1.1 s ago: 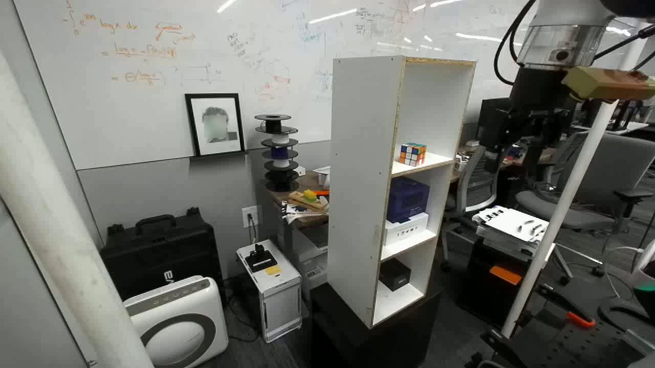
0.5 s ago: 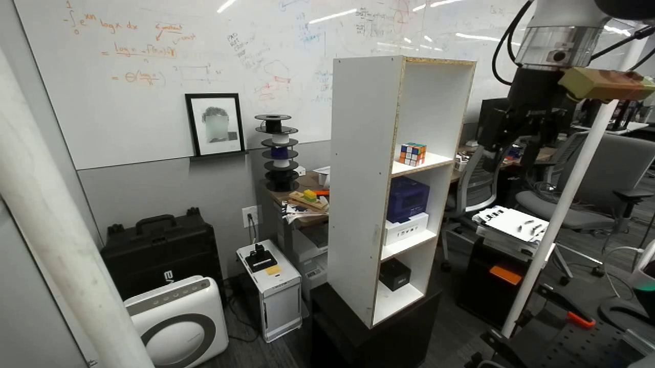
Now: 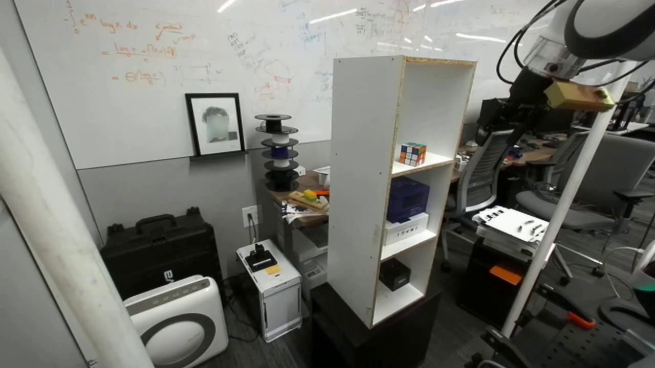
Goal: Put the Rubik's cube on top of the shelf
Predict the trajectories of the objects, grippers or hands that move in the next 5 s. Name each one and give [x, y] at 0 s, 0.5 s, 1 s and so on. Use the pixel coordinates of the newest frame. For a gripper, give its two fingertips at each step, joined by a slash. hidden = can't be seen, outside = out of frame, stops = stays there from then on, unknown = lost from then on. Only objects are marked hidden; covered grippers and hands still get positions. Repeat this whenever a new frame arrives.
Rubik's cube: [412, 154] [412, 154] [412, 154] [412, 154] [417, 155] [444, 149] [462, 99] [464, 35] [456, 7] [444, 31] [428, 47]
gripper: [508, 145]/[479, 146] [474, 159]/[450, 161] [437, 158]/[415, 160] [426, 154]/[406, 157] [419, 156]/[405, 158] [450, 158]/[435, 159] [467, 107]/[450, 101] [480, 5]/outside [461, 20]/[443, 9] [454, 33]/[435, 27] [448, 36]/[418, 27]

